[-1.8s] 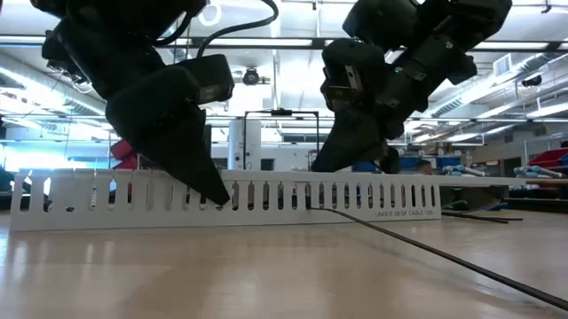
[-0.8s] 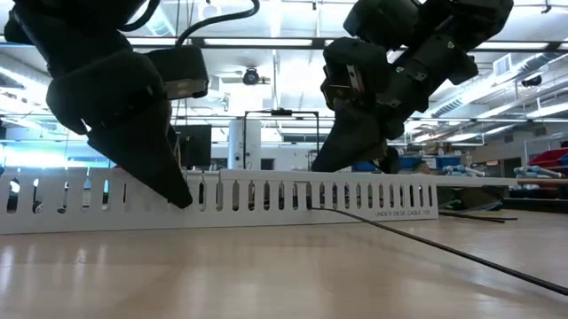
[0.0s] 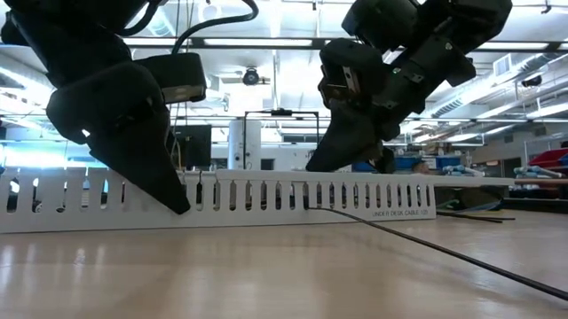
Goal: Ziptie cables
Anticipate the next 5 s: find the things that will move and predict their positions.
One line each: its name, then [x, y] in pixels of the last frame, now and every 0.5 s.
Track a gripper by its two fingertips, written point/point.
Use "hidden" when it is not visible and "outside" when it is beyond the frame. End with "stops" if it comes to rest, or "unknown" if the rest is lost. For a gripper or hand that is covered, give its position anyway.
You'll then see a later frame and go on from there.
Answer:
white slotted cable duct: [217, 199] [219, 199] [221, 199] [225, 199] [225, 199] [225, 199] [228, 199] [236, 199] stops
white duct cover: [365, 177] [358, 176] [342, 175] [343, 175] [343, 175] [343, 175] [345, 175] [356, 175] [355, 175] [355, 175] [346, 175]
black zip tie: [417, 240] [417, 240] [417, 240] [419, 240] [420, 240] [420, 240] [418, 243] [411, 254] stops
robot's left gripper: [189, 208]/[187, 210] [193, 205]/[194, 207] [196, 204]/[197, 206] [182, 214]/[174, 218] [157, 201]/[146, 205] [168, 194]/[161, 197] [174, 191]/[169, 194] [175, 205]/[171, 212] [175, 205]/[169, 212] [179, 204]/[174, 210] [181, 203]/[176, 208]
robot's right gripper: [323, 201]/[323, 201] [314, 196]/[314, 196] [289, 202]/[289, 202] [288, 206]/[288, 206] [287, 206]/[287, 206] [284, 203]/[284, 203] [278, 199]/[278, 199] [276, 200]/[276, 200] [273, 198]/[273, 198] [270, 194]/[270, 194] [264, 188]/[264, 188]

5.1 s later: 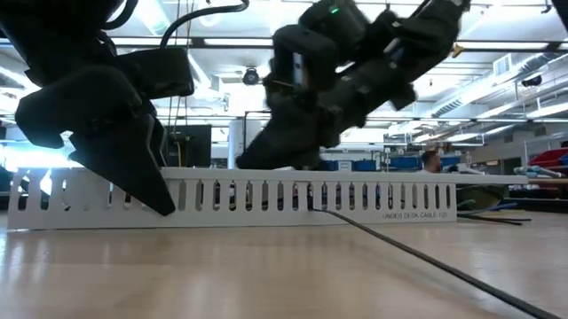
white slotted cable duct: [235, 199] [233, 199] [231, 199] [241, 199] [247, 199] [244, 199] [231, 199] [228, 199] [227, 199] [223, 199] [221, 199]
white duct cover: [344, 175] [342, 175] [340, 175] [350, 175] [357, 175] [354, 175] [343, 175] [329, 175] [323, 175] [316, 175] [312, 175]
black zip tie: [414, 252] [409, 252] [404, 253] [396, 256] [388, 258] [383, 257] [360, 261] [354, 261] stops
bundle of coloured cables: [299, 210] [298, 210] [297, 210] [306, 210] [312, 210] [309, 210] [298, 210] [296, 210] [296, 210] [292, 210] [290, 210]
robot's left gripper: [181, 202]/[177, 208] [175, 190]/[164, 193] [139, 184]/[121, 189] [138, 199]/[120, 210] [139, 198]/[123, 209] [138, 199]/[122, 210] [138, 199]/[123, 209] [139, 201]/[125, 211] [139, 201]/[122, 211] [104, 194]/[69, 206] [99, 205]/[64, 222]
robot's right gripper: [252, 197]/[252, 197] [230, 206]/[230, 206] [229, 202]/[229, 203] [222, 189]/[222, 189] [220, 138]/[220, 138] [274, 169]/[274, 169] [269, 192]/[269, 192] [260, 185]/[260, 185] [241, 203]/[241, 203] [243, 204]/[243, 204] [226, 160]/[226, 160]

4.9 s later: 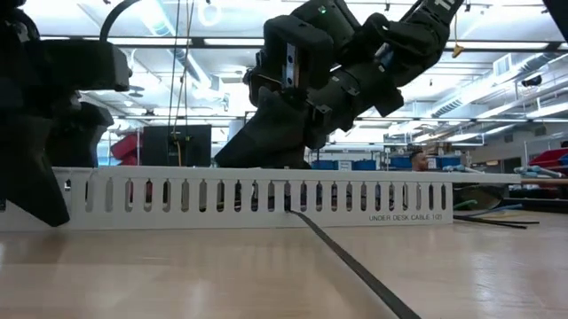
white slotted cable duct: [220, 199] [224, 199] [225, 199] [222, 199] [221, 199] [227, 199] [231, 199] [233, 199] [231, 199] stops
black zip tie: [352, 261] [356, 261] [364, 260] [376, 257] [382, 256] [376, 258] [379, 257] [395, 252] [400, 251] [401, 255] [402, 255]
bundle of coloured cables: [288, 210] [296, 210] [296, 210] [290, 210] [287, 210] [294, 210] [299, 210] [302, 210] [300, 210] stops
robot's left gripper: [98, 204]/[62, 222] [102, 202]/[69, 220] [103, 202]/[71, 219] [108, 201]/[77, 215] [109, 202]/[82, 215] [112, 201]/[85, 214] [118, 200]/[95, 212] [130, 195]/[105, 206] [127, 199]/[100, 211] [97, 205]/[59, 219] [103, 204]/[73, 216]
robot's right gripper: [227, 176]/[227, 176] [247, 157]/[247, 157] [268, 177]/[268, 177] [266, 184]/[266, 184] [257, 201]/[257, 201] [261, 201]/[261, 201] [267, 197]/[267, 197] [259, 194]/[259, 194] [261, 199]/[261, 199] stops

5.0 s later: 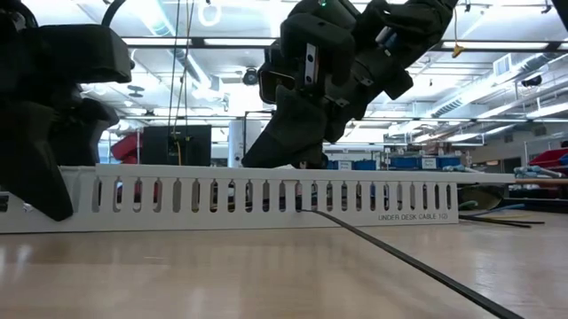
white slotted cable duct: [227, 199] [239, 199] [257, 199] [266, 199] [262, 199] [257, 199] [257, 199] [242, 199] [234, 199] stops
white duct cover: [305, 175] [314, 174] [329, 174] [338, 174] [333, 174] [327, 174] [327, 174] [313, 174] [305, 174] [298, 173] [289, 173]
black zip tie: [402, 255] [423, 255] [421, 257] [422, 258] [434, 255] [435, 254] [431, 254] [407, 258] [400, 259] stops
bundle of coloured cables: [296, 210] [312, 210] [328, 210] [335, 210] [334, 210] [330, 210] [329, 210] [316, 210] [310, 210] stops
robot's left gripper: [103, 204]/[73, 216] [123, 202]/[97, 212] [146, 200]/[124, 209] [148, 199]/[125, 209] [114, 194]/[74, 201] [91, 202]/[47, 214] [94, 201]/[53, 213] [97, 199]/[58, 211] [94, 201]/[58, 211] [95, 200]/[61, 210] [82, 202]/[27, 213]
robot's right gripper: [262, 198]/[262, 198] [256, 189]/[256, 189] [239, 210]/[239, 210] [221, 195]/[221, 195] [226, 199]/[226, 199] [210, 176]/[210, 176] [236, 145]/[236, 145] [271, 185]/[271, 185] [262, 194]/[262, 194] [235, 197]/[235, 197] [234, 199]/[234, 199]

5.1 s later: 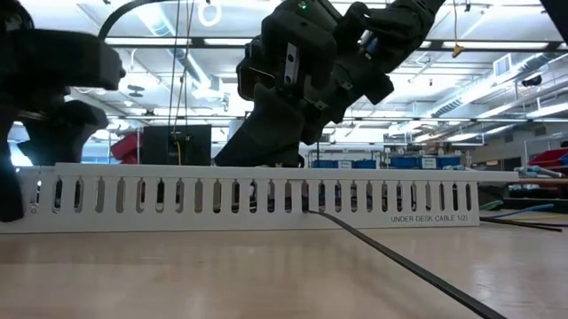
white slotted cable duct: [232, 199] [233, 199] [241, 199] [216, 199] [207, 199] [204, 199] [208, 199] [211, 199] [212, 199] stops
white duct cover: [288, 173] [291, 173] [302, 173] [274, 173] [262, 173] [258, 173] [262, 173] [266, 173] [261, 173] [255, 172] [248, 172]
black zip tie: [399, 259] [397, 259] [412, 257] [379, 260] [370, 261] [366, 261] [369, 261] [373, 260] [376, 259] [379, 259] [383, 258]
bundle of coloured cables: [307, 210] [310, 210] [318, 210] [292, 210] [283, 210] [281, 210] [283, 210] [286, 210] [288, 210] stops
robot's left gripper: [72, 206]/[13, 218] [64, 201]/[7, 217] [66, 200]/[11, 216] [74, 197]/[21, 212] [68, 202]/[25, 215] [70, 202]/[27, 215] [55, 199]/outside [38, 199]/outside [43, 197]/outside [41, 200]/outside [43, 200]/outside
robot's right gripper: [234, 199]/[234, 199] [228, 171]/[228, 171] [263, 167]/[263, 167] [254, 187]/[254, 187] [242, 194]/[242, 194] [231, 181]/[231, 181] [243, 195]/[243, 195] [234, 170]/[234, 170] [251, 150]/[251, 150] [255, 171]/[255, 171] [241, 176]/[241, 176]

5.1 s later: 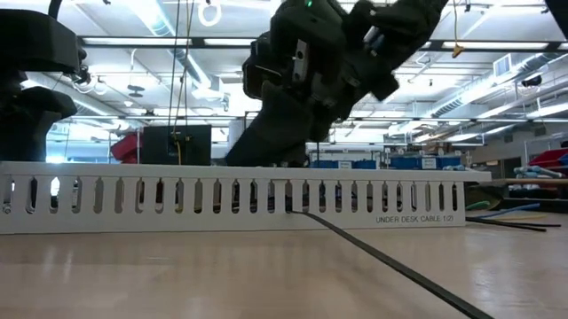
white duct cover: [247, 172] [244, 172] [244, 172] [248, 172] [246, 172] [233, 171] [229, 171] [227, 171] [229, 171] [233, 171] [235, 171]
bundle of coloured cables: [292, 210] [293, 210] [293, 210] [297, 210] [297, 210] [294, 210] [294, 210] [294, 210] [297, 210] [302, 210] [304, 210]
robot's left gripper: [44, 200]/outside [50, 198]/[0, 214] [26, 196]/outside [20, 197]/outside [20, 197]/outside [24, 196]/outside [27, 195]/outside [27, 195]/outside [38, 192]/outside [27, 197]/outside [23, 198]/outside
robot's right gripper: [237, 182]/[237, 182] [230, 189]/[230, 189] [236, 195]/[236, 195] [222, 152]/[222, 152] [256, 162]/[256, 162] [246, 185]/[246, 185] [235, 183]/[235, 183] [221, 193]/[221, 193] [213, 137]/[213, 137] [234, 153]/[234, 153] [243, 162]/[243, 162]

